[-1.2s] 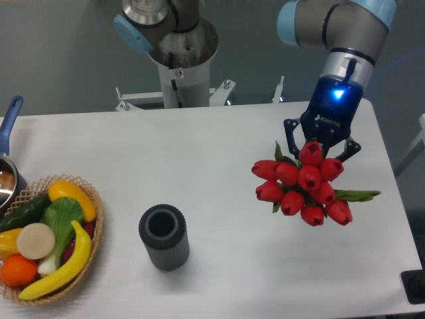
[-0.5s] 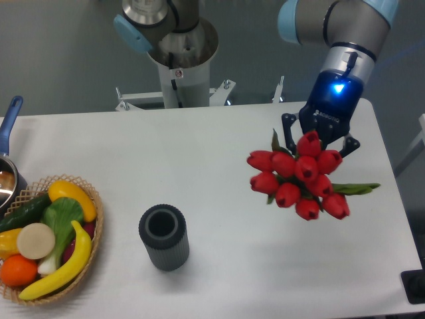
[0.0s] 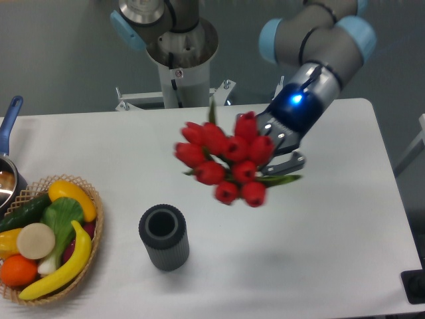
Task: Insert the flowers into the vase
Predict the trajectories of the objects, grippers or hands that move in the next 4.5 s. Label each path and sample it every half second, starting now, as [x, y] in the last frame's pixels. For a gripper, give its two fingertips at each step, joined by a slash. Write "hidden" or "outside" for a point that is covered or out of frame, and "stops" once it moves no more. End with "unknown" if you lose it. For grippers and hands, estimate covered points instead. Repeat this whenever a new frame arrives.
red tulip bouquet: [228, 159] [162, 153] [127, 154] [123, 164] [135, 189] [145, 203] [154, 210] [163, 216] [159, 216] [150, 216]
gripper: [241, 186]/[229, 177] [180, 193]/[171, 183] [137, 192]/[130, 180] [135, 195]/[128, 183] [146, 213]/[139, 202] [160, 227]/[153, 216] [163, 233]/[153, 218] [179, 240]/[155, 204] [187, 241]/[161, 206] [199, 236]/[171, 204]

